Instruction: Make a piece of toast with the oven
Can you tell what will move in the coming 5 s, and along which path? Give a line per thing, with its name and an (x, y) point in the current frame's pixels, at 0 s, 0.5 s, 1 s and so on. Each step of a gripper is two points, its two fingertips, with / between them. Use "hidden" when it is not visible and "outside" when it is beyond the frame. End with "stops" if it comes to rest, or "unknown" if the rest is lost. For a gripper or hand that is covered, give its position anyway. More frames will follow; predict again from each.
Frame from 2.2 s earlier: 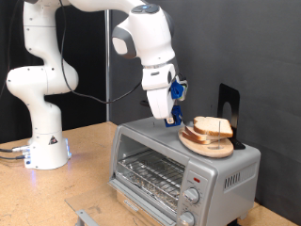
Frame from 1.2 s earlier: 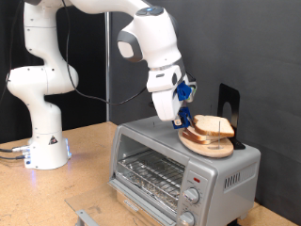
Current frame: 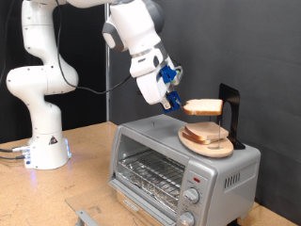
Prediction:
slice of white bread: (203, 107) (190, 102) (182, 103) (158, 106) (139, 114) (131, 128) (123, 141) (122, 153) (121, 165) (124, 170) (135, 168)
black-handled fork with blue grip block: (174, 103) (162, 97) (153, 99) (131, 102) (113, 109) (106, 120) (98, 131) (96, 143) (94, 155) (96, 160) (107, 159)
gripper: (169, 106)/(172, 99) (157, 102)/(161, 94) (151, 105)/(155, 97) (125, 104)/(130, 96) (104, 111)/(111, 103) (101, 114)/(108, 106) (91, 136)/(100, 127) (84, 155)/(93, 146) (85, 166)/(93, 155) (90, 165)/(96, 155) (99, 163)/(100, 152)

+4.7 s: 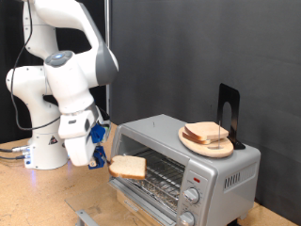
slice of white bread: (127, 167) (141, 168) (152, 167) (155, 167) (150, 169) (150, 169) (155, 168) (158, 168) (158, 169) (156, 167) (158, 167)
black-handled fork with blue grip block: (100, 158) (113, 159) (124, 158) (126, 158) (119, 162) (114, 162) (120, 160) (122, 158) (121, 160) (115, 157) (115, 157)
gripper: (94, 163)/(98, 153) (104, 164)/(105, 154) (124, 160)/(122, 151) (123, 161)/(122, 152) (114, 166)/(113, 156) (110, 165)/(110, 155) (116, 162)/(115, 154) (119, 162)/(118, 153) (117, 163)/(116, 154) (112, 160)/(111, 151) (107, 158)/(106, 149)

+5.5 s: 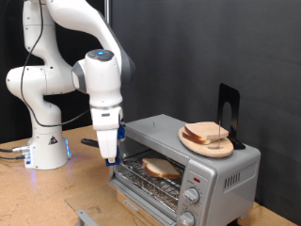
slice of white bread: (160, 168) (164, 168) (168, 167) stops
black-handled fork with blue grip block: (116, 156) (121, 157) (127, 158) (120, 159) (102, 155) (97, 144) (94, 132) (96, 120) (111, 106) (136, 98) (151, 104)
gripper: (112, 160)/(113, 152) (124, 161)/(124, 153) (125, 161)/(125, 153) (118, 163)/(118, 154) (97, 160)/(98, 151) (83, 151)/(87, 144) (87, 143)/(90, 136) (89, 120)/(91, 114) (105, 111)/(106, 106) (135, 95)/(135, 90) (154, 102)/(151, 97)

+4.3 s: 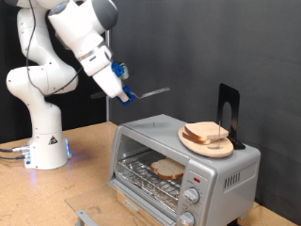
black-handled fork with blue grip block: (130, 95) (145, 102) (159, 108) (158, 114) (157, 119) stops
gripper: (125, 100)/(124, 94) (149, 97)/(147, 92) (155, 110)/(153, 104) (153, 121)/(152, 115) (155, 123)/(152, 112) (153, 108)/(149, 98) (138, 114)/(134, 104) (114, 107)/(113, 98) (100, 101)/(102, 91) (78, 114)/(95, 97) (79, 116)/(97, 94)

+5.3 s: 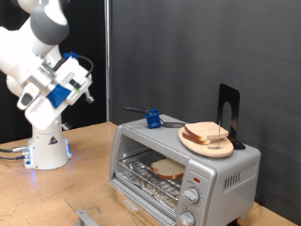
glass oven door with grey handle: (117, 212) (117, 212) (117, 212) (117, 212) (117, 212) (117, 212) (117, 211) (119, 204) (122, 195) (137, 178) (148, 171)
gripper: (70, 126)/(90, 105) (51, 141)/(70, 117) (49, 147)/(67, 121) (49, 169)/(67, 143) (55, 197)/(74, 172) (61, 213)/(81, 189) (77, 209)/(92, 184) (81, 190)/(93, 164) (88, 172)/(99, 146) (112, 157)/(121, 132) (122, 151)/(130, 126)

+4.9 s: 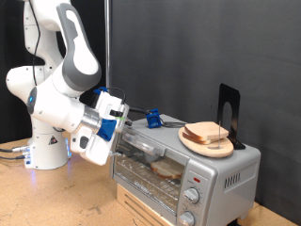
gripper: (122, 152)/(130, 127) (113, 149)/(123, 123) (102, 143)/(114, 117) (103, 133)/(114, 107) (103, 124)/(113, 99) (102, 126)/(113, 98) (105, 131)/(115, 102) (114, 148)/(127, 117) (120, 152)/(132, 121) (130, 165)/(142, 132) (140, 183)/(152, 149)

